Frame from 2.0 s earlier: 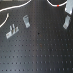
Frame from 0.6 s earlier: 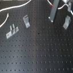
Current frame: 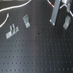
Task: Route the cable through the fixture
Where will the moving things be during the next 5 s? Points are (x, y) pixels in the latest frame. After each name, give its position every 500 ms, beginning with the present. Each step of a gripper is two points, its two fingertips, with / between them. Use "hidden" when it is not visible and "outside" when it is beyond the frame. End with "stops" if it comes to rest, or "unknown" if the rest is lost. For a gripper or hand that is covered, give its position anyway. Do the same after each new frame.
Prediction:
white cable: (60, 8) (60, 8) (61, 7) (61, 7) (61, 7) (60, 8) (59, 10) (60, 9) (61, 9) (61, 8) (61, 8)
robot gripper: (68, 12)/(69, 11) (67, 12)/(69, 12) (64, 14)/(65, 13) (63, 14)/(64, 13) (63, 14)/(65, 13) (62, 15)/(63, 14) (59, 15)/(61, 15) (61, 15)/(62, 14) (61, 14)/(63, 14) (62, 14)/(63, 14) (62, 14)/(63, 13)

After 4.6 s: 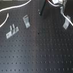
white cable: (61, 8) (61, 8) (61, 8) (60, 8) (61, 7) (61, 6) (61, 5) (61, 5) (63, 3) (63, 4) (60, 6)
robot gripper: (62, 14)/(63, 14) (61, 14)/(63, 13) (61, 13)/(63, 12) (59, 11)/(61, 11) (60, 10)/(62, 10) (62, 10)/(63, 9) (61, 9)/(63, 8) (61, 8)/(63, 8) (64, 7)/(65, 7) (63, 7)/(64, 7) (60, 8)/(61, 7)

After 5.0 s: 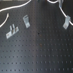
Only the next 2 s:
white cable: (60, 6) (61, 6) (61, 7) (60, 8) (59, 9)
robot gripper: (60, 8)/(61, 7) (60, 8)/(62, 8) (60, 9)/(62, 9) (60, 10)/(61, 10) (59, 12)/(60, 11)

